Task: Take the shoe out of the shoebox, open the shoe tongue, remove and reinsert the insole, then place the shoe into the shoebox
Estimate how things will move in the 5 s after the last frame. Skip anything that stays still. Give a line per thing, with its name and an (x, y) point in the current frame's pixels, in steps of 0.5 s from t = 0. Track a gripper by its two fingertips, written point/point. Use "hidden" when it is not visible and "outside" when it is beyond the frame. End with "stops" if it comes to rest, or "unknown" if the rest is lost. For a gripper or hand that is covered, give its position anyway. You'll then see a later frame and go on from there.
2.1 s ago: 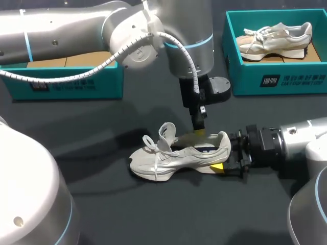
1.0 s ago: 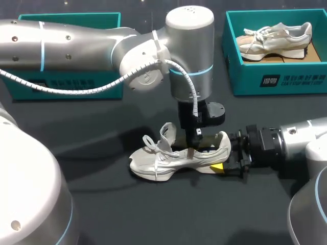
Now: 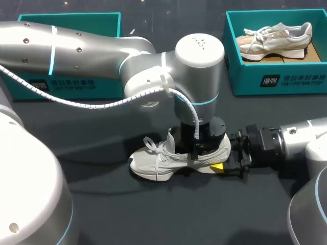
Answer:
blue and black insole: (181, 157) (181, 157) (182, 154) (182, 152) (184, 150) (185, 149) (186, 148) (187, 147) (192, 144) (193, 145) (195, 143)
robot's left gripper: (190, 154)/(191, 164) (192, 155)/(192, 156) (188, 149)/(188, 149) (185, 144)/(185, 144) (185, 139)/(185, 139) (196, 136)/(196, 138) (203, 131)/(208, 145) (204, 137)/(208, 145) (211, 133)/(212, 134) (208, 128)/(214, 139) (210, 132)/(213, 139)

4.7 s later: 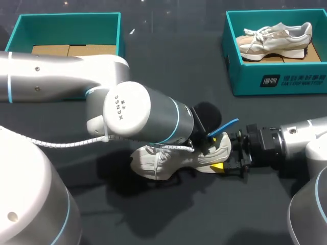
blue and black insole: (193, 145) (196, 142) (203, 133) (212, 117) (217, 104) (203, 96) (189, 88) (177, 83) (161, 87) (154, 92) (154, 94)
robot's left gripper: (208, 131)/(213, 140) (213, 136)/(214, 137) (222, 126)/(223, 127) (223, 115)/(223, 116) (235, 99)/(235, 100) (216, 81)/(217, 82) (206, 72)/(206, 73) (192, 68)/(193, 69) (173, 74)/(173, 75) (161, 79)/(161, 80) (164, 82)/(164, 82)

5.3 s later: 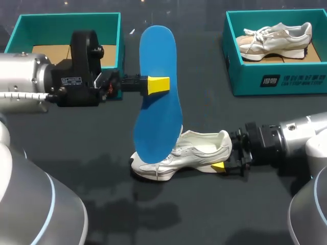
robot's right gripper: (212, 167)/(209, 147) (217, 169)/(215, 147) (227, 165)/(225, 144) (230, 158)/(230, 138) (226, 155)/(231, 134) (219, 152)/(224, 131) (210, 146)/(214, 124) (203, 146)/(206, 125) (194, 148)/(196, 128) (193, 149)/(194, 139) (194, 146)/(194, 146)

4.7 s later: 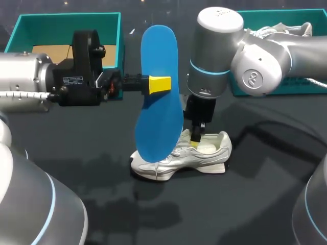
white sneaker: (181, 156) (179, 153) (182, 145) (181, 144) (180, 142) stops
blue and black insole: (159, 96) (159, 96) (159, 96) (159, 96) (159, 96) (159, 96) (159, 96) (159, 96) (159, 92) (158, 85) (148, 62)
robot's left gripper: (170, 82)/(170, 83) (170, 82)/(170, 83) (170, 82)/(170, 83) (170, 82)/(170, 83) (170, 82)/(170, 83) (170, 82)/(170, 83) (170, 82)/(170, 83) (170, 82)/(170, 83) (170, 82)/(170, 83) (168, 76)/(169, 77) (155, 58)/(155, 60)
robot's right gripper: (193, 147)/(194, 144) (192, 145)/(193, 144) (195, 144)/(196, 144) (196, 146)/(197, 145) (191, 146)/(192, 146) (191, 144)/(192, 144) (192, 147)/(193, 147) (184, 143)/(198, 143) (183, 138)/(208, 139) (185, 116)/(206, 122) (197, 103)/(213, 114)

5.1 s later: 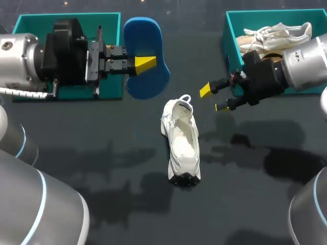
blue and black insole: (146, 59) (153, 62) (162, 64) (167, 67) (171, 72) (176, 78) (178, 78) (179, 78) (181, 77) (185, 78) (190, 82)
robot's left gripper: (156, 58)/(156, 60) (161, 65)/(161, 68) (172, 73)/(172, 75) (179, 87)/(179, 88) (183, 87)/(183, 88) (187, 88)/(187, 90) (190, 87)/(190, 89) (190, 87)/(190, 89) (192, 87)/(192, 89) (191, 83)/(190, 91) (165, 64)/(158, 88)
robot's right gripper: (200, 96)/(214, 108) (207, 84)/(217, 99) (215, 74)/(223, 91) (217, 58)/(219, 79) (207, 57)/(209, 76) (196, 59)/(197, 78) (185, 66)/(185, 77) (182, 68)/(183, 79) (179, 70)/(179, 77) (180, 74)/(180, 76) (188, 79)/(188, 80)

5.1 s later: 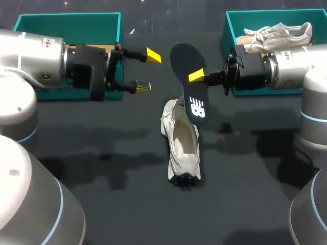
robot's left gripper: (160, 62)/(151, 86) (151, 52)/(139, 77) (162, 24)/(141, 49) (180, 14)/(151, 31) (209, 19)/(175, 29) (220, 27)/(184, 30) (200, 30)/(164, 39) (177, 41)/(145, 56) (164, 45)/(140, 66) (148, 47)/(135, 73) (155, 55)/(148, 80)

